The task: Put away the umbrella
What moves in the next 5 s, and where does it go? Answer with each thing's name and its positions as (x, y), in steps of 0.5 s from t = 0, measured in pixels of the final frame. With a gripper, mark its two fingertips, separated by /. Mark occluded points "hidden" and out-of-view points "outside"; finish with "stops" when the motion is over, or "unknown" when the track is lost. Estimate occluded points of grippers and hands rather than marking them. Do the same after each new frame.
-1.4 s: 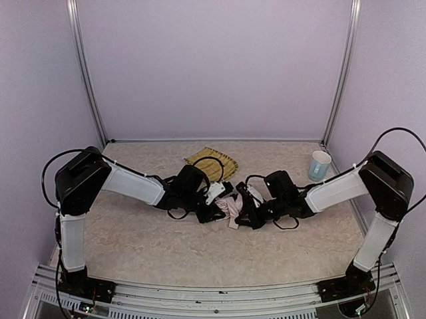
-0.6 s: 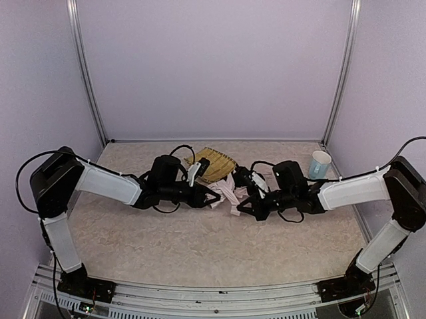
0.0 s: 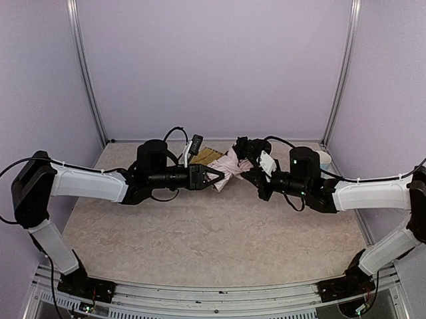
pink and black folded umbrella: (239, 162) (244, 155) (249, 148) (255, 141) (255, 142) (255, 145) (255, 154) (248, 161) (237, 170) (248, 224) (253, 230)
robot's left gripper: (220, 174)/(223, 175) (229, 165)/(231, 165) (234, 163)/(236, 164) (240, 161)/(241, 163) (240, 162)/(242, 165) (238, 165)/(240, 168) (241, 174)/(243, 177) (228, 180)/(229, 182) (213, 186)/(218, 191) (225, 224)/(227, 232) (232, 226)/(231, 235)
robot's right gripper: (243, 174)/(243, 174) (244, 161)/(244, 161) (248, 156)/(249, 155) (251, 153)/(254, 147) (251, 152)/(254, 147) (249, 156)/(255, 147) (249, 155)/(258, 144) (264, 155)/(273, 142) (289, 147)/(302, 139) (273, 166)/(281, 156) (266, 177)/(272, 167)

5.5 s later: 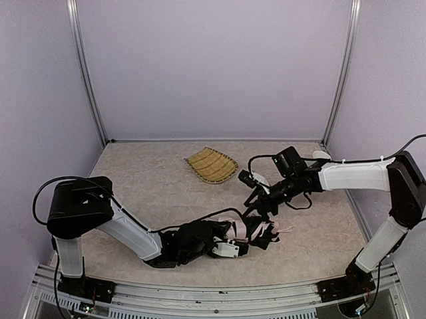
pink and black folded umbrella: (248, 231) (246, 231) (249, 226) (264, 206) (262, 210) (243, 221) (240, 223) (239, 224) (237, 228) (234, 236) (229, 234)
robot's left gripper: (229, 223)/(229, 233) (224, 220)/(226, 250) (198, 198)/(209, 227) (187, 190)/(202, 216) (182, 186)/(199, 211) (182, 187)/(199, 212) (183, 191)/(199, 216) (187, 198)/(202, 222) (202, 200)/(213, 220) (215, 207)/(221, 223) (222, 204)/(226, 221)
robot's right gripper: (243, 217)/(246, 204) (242, 230)/(245, 215) (237, 233)/(238, 226) (256, 199)/(260, 191) (242, 214)/(255, 199) (216, 233)/(229, 212) (241, 200)/(248, 186) (239, 240)/(243, 228) (237, 239)/(239, 230) (237, 240)/(238, 230) (232, 243)/(231, 233)

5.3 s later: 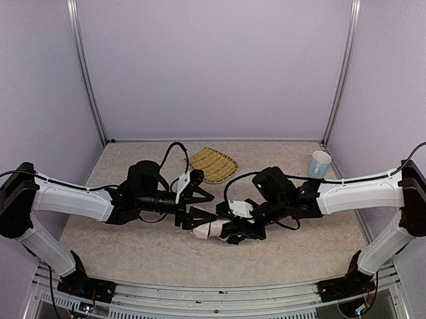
pink and black folded umbrella: (227, 230) (224, 221) (226, 221) (226, 221) (225, 232) (225, 241) (224, 240) (224, 239) (225, 237) (227, 236) (235, 230)
robot's left gripper: (214, 199)/(217, 218) (218, 191)/(223, 202) (223, 202)/(223, 202) (221, 201)/(221, 201) (214, 217)/(214, 217) (204, 219)/(204, 219) (211, 218)/(212, 218) (211, 223)/(211, 223) (215, 228)/(215, 228) (218, 233)/(218, 233) (223, 242)/(224, 250)
robot's right gripper: (229, 236)/(228, 226) (226, 227)/(226, 217) (228, 227)/(229, 217) (228, 228)/(229, 218) (228, 239)/(227, 229) (230, 247)/(228, 238) (227, 246)/(226, 236) (229, 245)/(228, 236) (226, 243)/(226, 236) (228, 242)/(228, 235) (237, 233)/(238, 225)

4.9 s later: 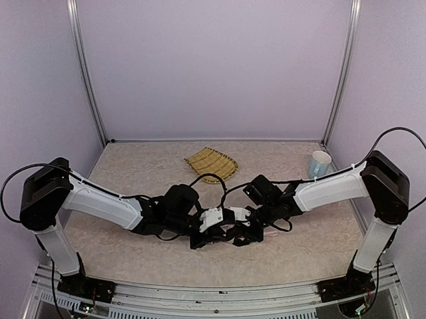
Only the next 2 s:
pink and black folded umbrella: (233, 233) (250, 211) stops
robot's left gripper: (224, 236)/(225, 240) (214, 219)/(216, 237) (182, 184)/(198, 199) (165, 174)/(184, 184) (101, 171)/(124, 165)
robot's right gripper: (236, 238)/(237, 231) (249, 218)/(252, 211) (245, 232)/(252, 205) (253, 202)/(268, 175) (306, 174)/(328, 173)

